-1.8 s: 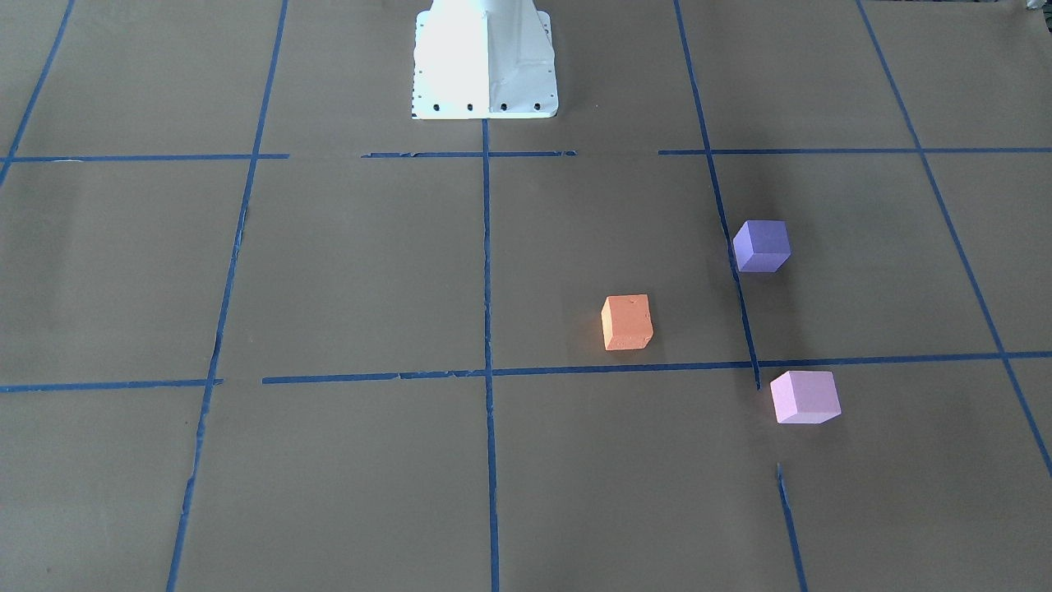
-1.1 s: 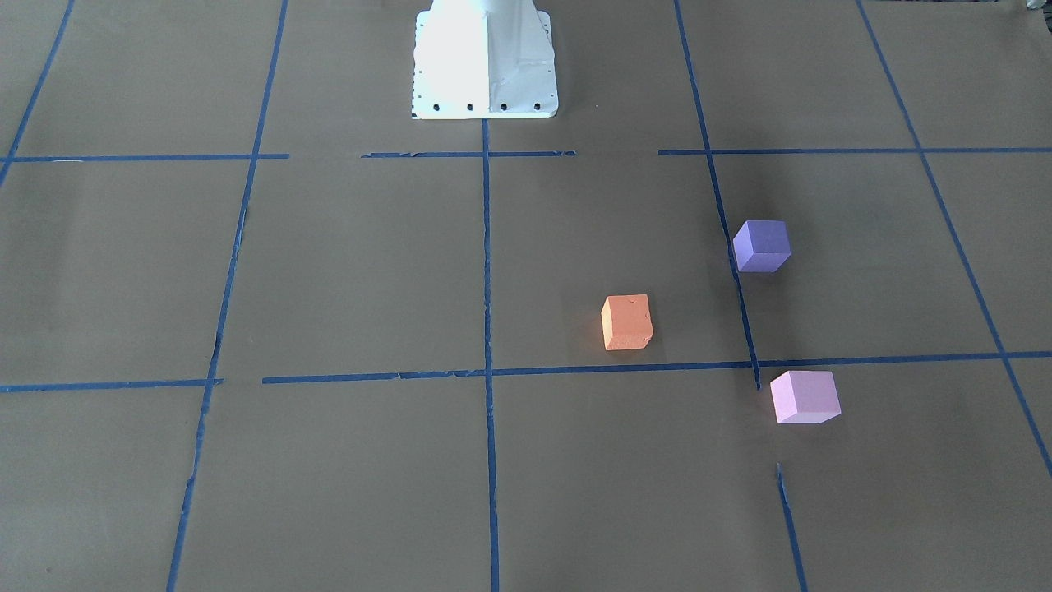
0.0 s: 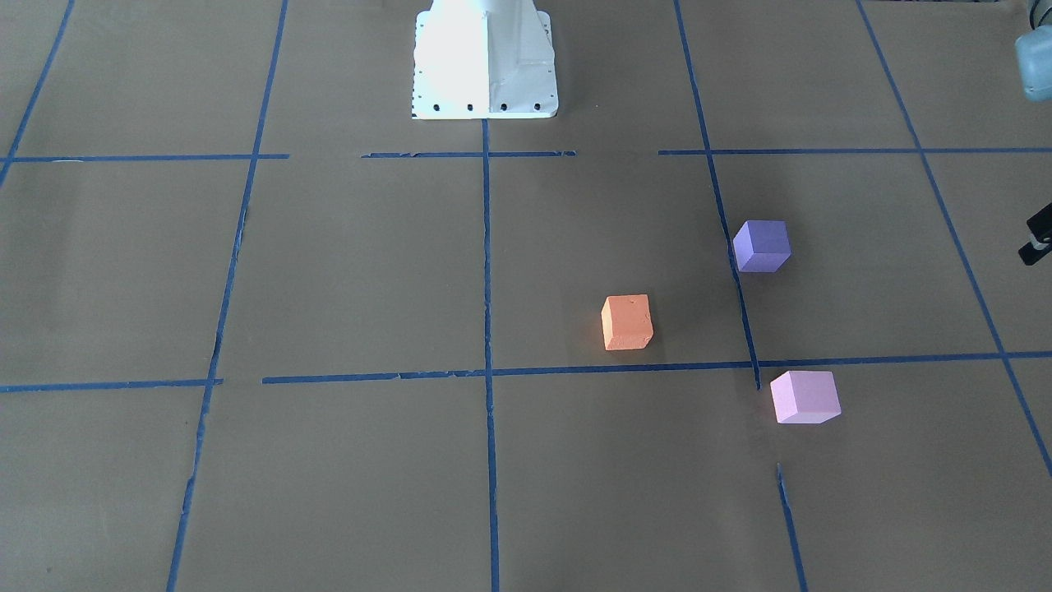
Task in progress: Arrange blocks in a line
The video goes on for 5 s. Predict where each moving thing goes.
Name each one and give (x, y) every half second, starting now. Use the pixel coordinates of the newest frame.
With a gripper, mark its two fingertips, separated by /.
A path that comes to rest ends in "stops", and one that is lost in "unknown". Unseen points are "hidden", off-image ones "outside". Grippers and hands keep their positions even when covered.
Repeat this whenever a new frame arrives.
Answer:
orange block: (626, 322) (626, 322) (626, 322) (626, 322) (626, 322) (626, 322) (626, 322) (626, 322) (626, 322) (634, 322) (672, 320)
robot's left gripper: outside/(1025, 259) (910, 296)/(844, 287) (750, 305)/(686, 287) (680, 299)/(619, 284) (660, 305)/(599, 298) (653, 306)/(594, 304) (647, 310)/(591, 309) (648, 316)/(594, 315) (647, 322)/(599, 321) (637, 322)/(602, 321) (691, 319)/(655, 318)

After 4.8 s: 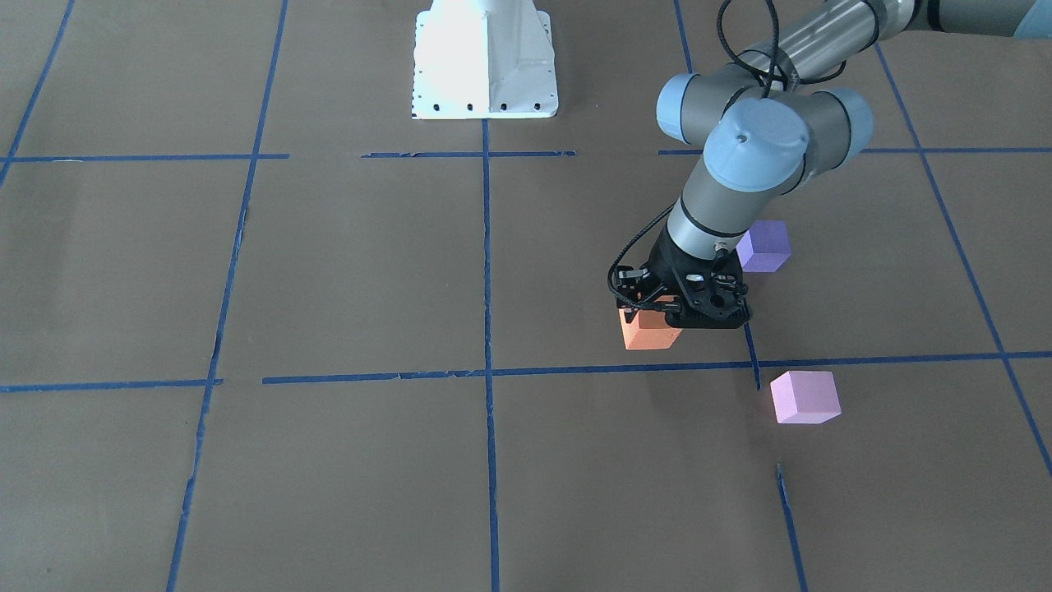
orange block: (649, 322) (724, 316) (798, 309) (820, 308) (801, 313) (783, 317) stops
robot's left gripper: (661, 319)/(626, 318) (774, 320)/(739, 319) (841, 304)/(806, 303) (839, 308)/(805, 306) (815, 319)/(783, 318) (792, 318)/(762, 317) (791, 319)/(760, 318) (791, 318)/(761, 318) (805, 316)/(754, 315) (816, 297)/(761, 293) (874, 276)/(815, 272)

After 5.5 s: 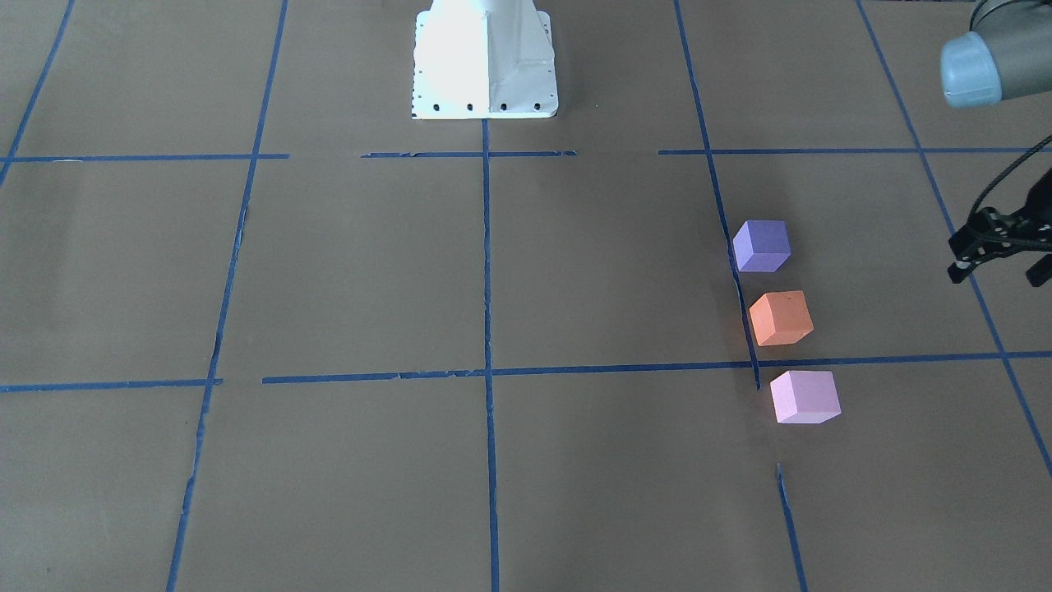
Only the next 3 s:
robot's left gripper: (1019, 282)/(948, 278) outside outside outside outside outside outside

